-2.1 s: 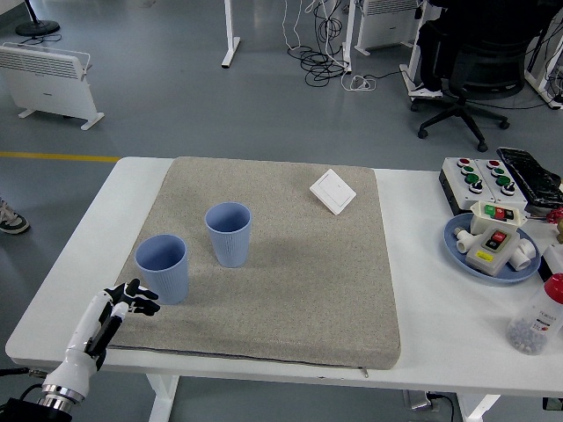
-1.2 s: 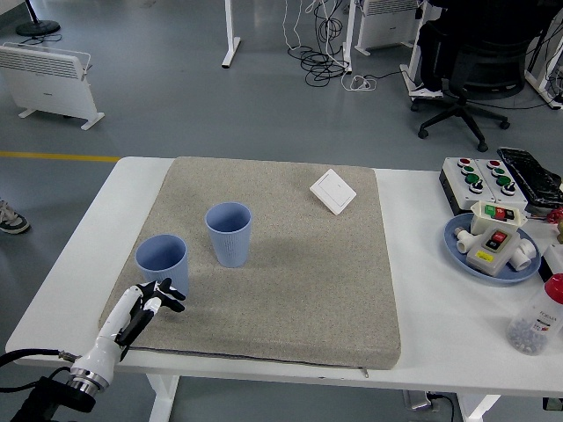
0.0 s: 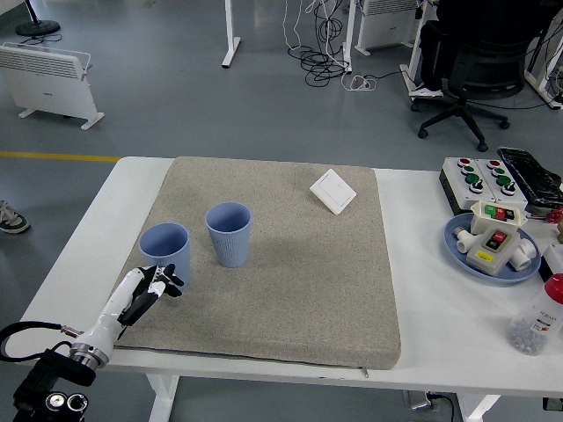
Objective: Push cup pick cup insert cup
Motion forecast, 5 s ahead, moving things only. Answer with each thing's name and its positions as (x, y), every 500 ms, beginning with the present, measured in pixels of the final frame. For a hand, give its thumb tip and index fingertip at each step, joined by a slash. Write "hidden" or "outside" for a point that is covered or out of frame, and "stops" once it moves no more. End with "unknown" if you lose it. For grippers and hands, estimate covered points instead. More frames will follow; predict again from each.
blue ribbed plastic cup: (167, 256) (172, 250) (175, 243) (178, 235) (179, 228) (179, 224) stops
white and black five-fingered robot hand: (172, 266)/(177, 278) (178, 259)/(184, 271) (187, 253)/(192, 265) (197, 245)/(200, 256) (201, 239)/(203, 250) (199, 234)/(201, 245) (222, 225)/(220, 224) (281, 208)/(270, 179) (263, 241)/(267, 189) (240, 252)/(258, 200) (228, 249)/(255, 207)

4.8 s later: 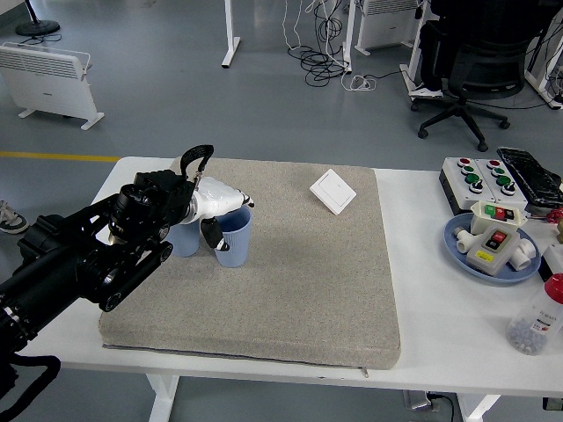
blue ribbed plastic cup: (229, 234) (234, 234) (245, 218) (222, 144) (170, 143) (171, 164) (171, 176) (171, 182) (175, 188) (176, 208) (177, 216)
white and black five-fingered robot hand: (227, 249)/(253, 206) (230, 249)/(258, 210) (242, 233)/(267, 191) (220, 162)/(244, 113) (170, 159)/(187, 112) (171, 179)/(189, 134) (171, 190)/(188, 146) (171, 196)/(190, 152) (176, 200)/(193, 155) (183, 209)/(192, 157) (176, 146)/(166, 116)

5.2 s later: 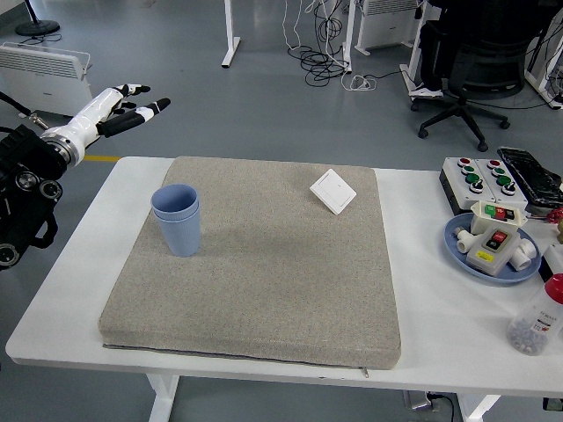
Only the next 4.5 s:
white and black five-fingered robot hand: (169, 101)/(149, 89) (73, 97)/(93, 103) (67, 177)/(100, 175) (66, 222)/(93, 215) (63, 223)/(90, 216) (58, 220)/(86, 212) (54, 219)/(82, 213) (53, 221)/(80, 214) (53, 224)/(80, 217) (53, 227)/(80, 220)

